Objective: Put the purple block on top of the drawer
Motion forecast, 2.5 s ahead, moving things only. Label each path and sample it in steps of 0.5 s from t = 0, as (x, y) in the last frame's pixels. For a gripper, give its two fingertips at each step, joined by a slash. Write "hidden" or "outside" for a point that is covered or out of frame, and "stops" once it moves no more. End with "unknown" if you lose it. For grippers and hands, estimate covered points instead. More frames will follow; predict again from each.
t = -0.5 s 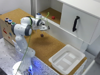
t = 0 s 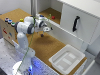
purple block: (42, 35) (42, 35) (42, 35) (42, 35) (39, 29) (36, 23)
robot gripper: (38, 36)/(43, 35) (39, 36)/(44, 35) (40, 37)/(43, 36) (41, 36)/(43, 35) (38, 30)/(40, 29) (35, 24)/(37, 23)

